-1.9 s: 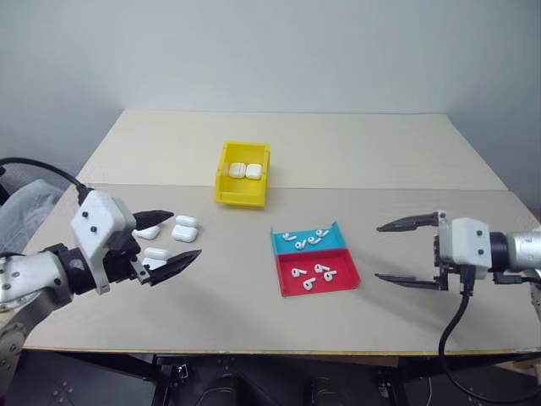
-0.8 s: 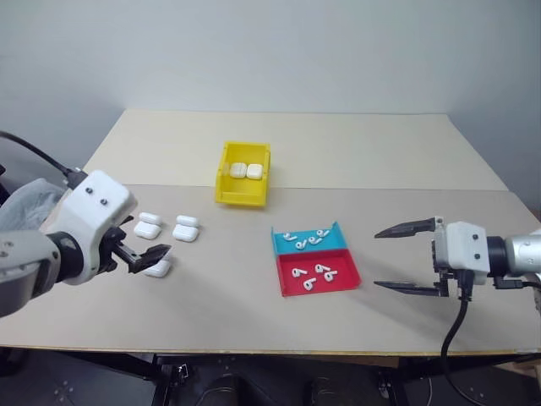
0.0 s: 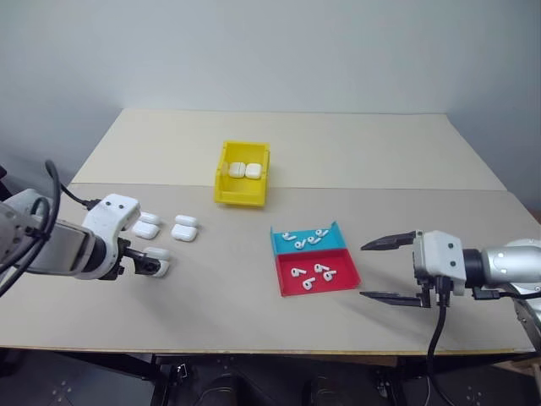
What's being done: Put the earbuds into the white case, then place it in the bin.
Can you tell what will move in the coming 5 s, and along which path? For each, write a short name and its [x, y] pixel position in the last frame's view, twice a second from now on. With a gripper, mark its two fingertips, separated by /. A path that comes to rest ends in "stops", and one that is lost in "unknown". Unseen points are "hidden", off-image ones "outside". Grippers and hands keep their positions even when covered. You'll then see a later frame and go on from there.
white earbud case: [156, 262] [156, 262] [156, 262] [159, 262] [187, 235] [223, 234] [239, 259] [241, 268] stops
left gripper: [128, 251]/[160, 267] [134, 253]/[167, 269] [139, 255]/[173, 270] [145, 259]/[177, 271] [175, 237]/[203, 247] [215, 229]/[241, 248] [232, 247]/[256, 274] [235, 256]/[258, 283] stops
right gripper: [360, 249]/[359, 293] [363, 248]/[362, 292] [366, 248]/[364, 292] [368, 246]/[365, 290] [369, 233]/[368, 279] [353, 235]/[367, 279] [336, 249]/[354, 286] [326, 256]/[342, 286] [322, 261]/[337, 284] [322, 266]/[334, 283] [322, 269]/[331, 282]

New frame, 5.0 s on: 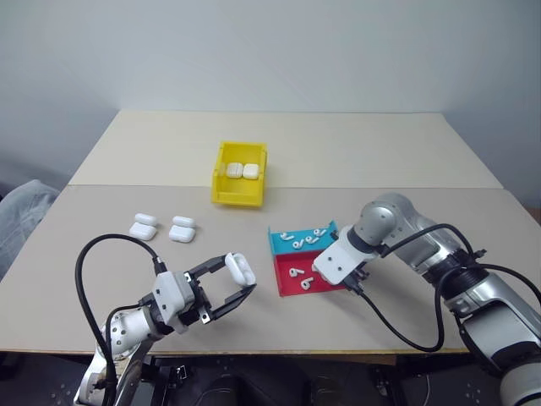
white earbud case: [240, 270] [240, 271] [241, 269] [257, 246] [279, 245] [281, 247] [282, 248] [272, 261] [245, 290] [249, 284] [250, 283]
white earbud: hidden hidden [327, 277] [312, 216] [309, 200] [289, 224] [287, 232] [277, 250] [248, 278] [251, 273] [251, 272]
left gripper: [234, 258]/[256, 284] [234, 259]/[256, 285] [235, 257]/[258, 283] [250, 233]/[276, 265] [276, 227]/[298, 271] [278, 228]/[299, 274] [279, 229]/[301, 274] [270, 244]/[287, 285] [243, 273]/[259, 310] [246, 270]/[265, 302] [246, 269]/[265, 301]
right gripper: [322, 269]/[331, 282] [325, 272]/[329, 281] [324, 272]/[329, 282] [307, 207]/[309, 223] [302, 189]/[303, 211] [283, 213]/[284, 234] [282, 219]/[283, 242] [288, 220]/[291, 253] [307, 210]/[313, 234] [300, 223]/[310, 242] [303, 230]/[313, 246]

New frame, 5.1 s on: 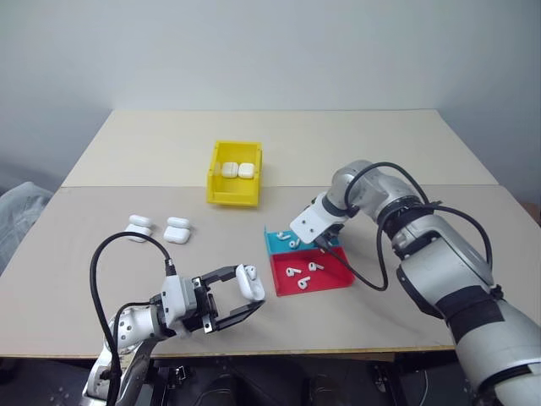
white earbud case: [250, 283] [250, 284] [250, 285] [252, 282] [265, 245] [288, 228] [292, 226] [292, 227] [291, 227] [303, 231] [321, 229]
white earbud: [251, 271] [251, 273] [251, 274] [253, 271] [266, 233] [292, 217] [295, 215] [296, 215] [294, 216] [307, 221] [326, 221]
white earbud: hidden hidden hidden hidden [319, 171] [321, 186] [305, 223] [302, 228] [300, 234] [310, 238] [329, 234]
left gripper: [246, 269]/[265, 300] [246, 270]/[265, 301] [246, 271]/[265, 302] [248, 268]/[267, 299] [260, 230]/[281, 266] [284, 215]/[306, 252] [287, 213]/[310, 250] [287, 213]/[310, 250] [286, 214]/[309, 251] [298, 217]/[318, 252] [313, 212]/[333, 248]
right gripper: [303, 231]/[314, 246] [305, 234]/[312, 245] [306, 236]/[310, 244] [306, 226]/[310, 234] [316, 165]/[314, 178] [323, 177]/[317, 192] [305, 214]/[301, 230] [302, 219]/[297, 235] [299, 221]/[296, 249] [301, 207]/[300, 228] [284, 211]/[284, 216]

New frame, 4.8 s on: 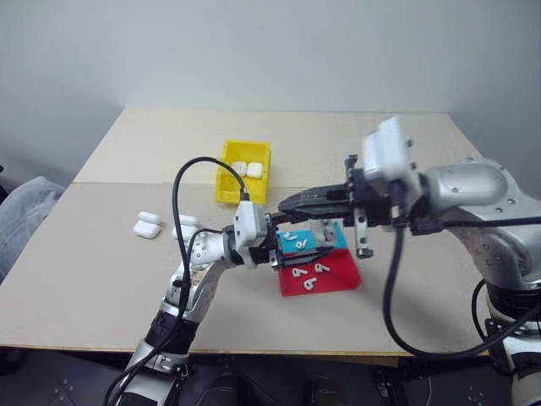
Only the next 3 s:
white earbud case: [322, 228] [319, 231] [288, 121] hidden hidden hidden [247, 186]
left gripper: [314, 213]/[335, 248] [311, 211]/[330, 249] [275, 114]/[303, 131] [250, 155]/[276, 163] [239, 164]/[268, 172] [231, 166]/[262, 189] [210, 217]/[229, 258]
right gripper: [278, 205]/[279, 209] [292, 222]/[292, 226] [322, 178]/[323, 183] [324, 195]/[325, 199] [327, 208]/[328, 211] [355, 227]/[355, 231] [397, 254]/[397, 257]

